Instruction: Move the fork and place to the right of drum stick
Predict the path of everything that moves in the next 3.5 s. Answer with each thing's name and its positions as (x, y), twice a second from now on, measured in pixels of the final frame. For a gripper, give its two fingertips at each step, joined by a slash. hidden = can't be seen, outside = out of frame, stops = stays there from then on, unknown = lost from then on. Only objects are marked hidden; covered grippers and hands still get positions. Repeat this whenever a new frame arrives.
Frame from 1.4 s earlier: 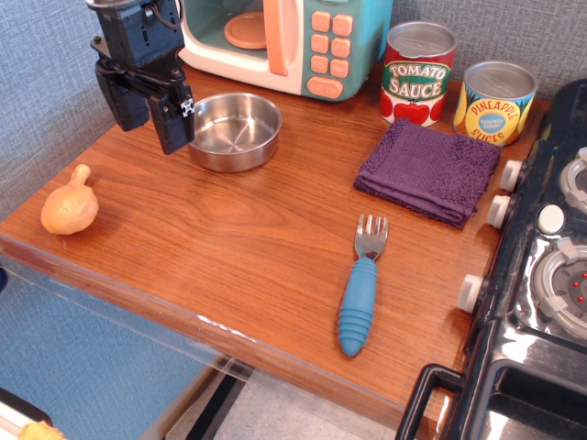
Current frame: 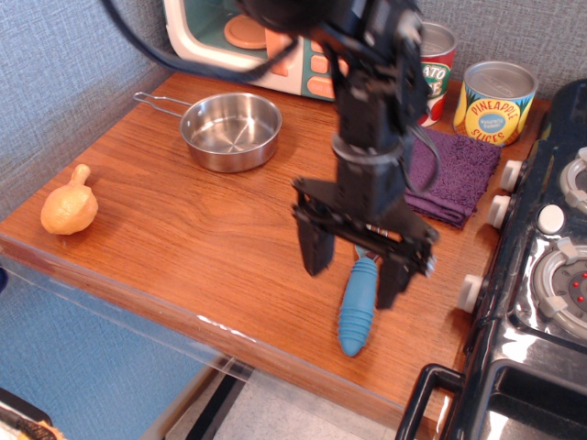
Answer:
blue-handled fork: (362, 285) (362, 285) (369, 286) (344, 239) (251, 187) (234, 209) (216, 231) (209, 239)
black robot gripper: (315, 272)/(386, 306) (325, 299)/(389, 326) (341, 313)/(382, 331) (310, 263)/(346, 279) (214, 213)/(248, 228) (196, 231)/(231, 248) (178, 249)/(214, 268) (178, 223)/(226, 253)

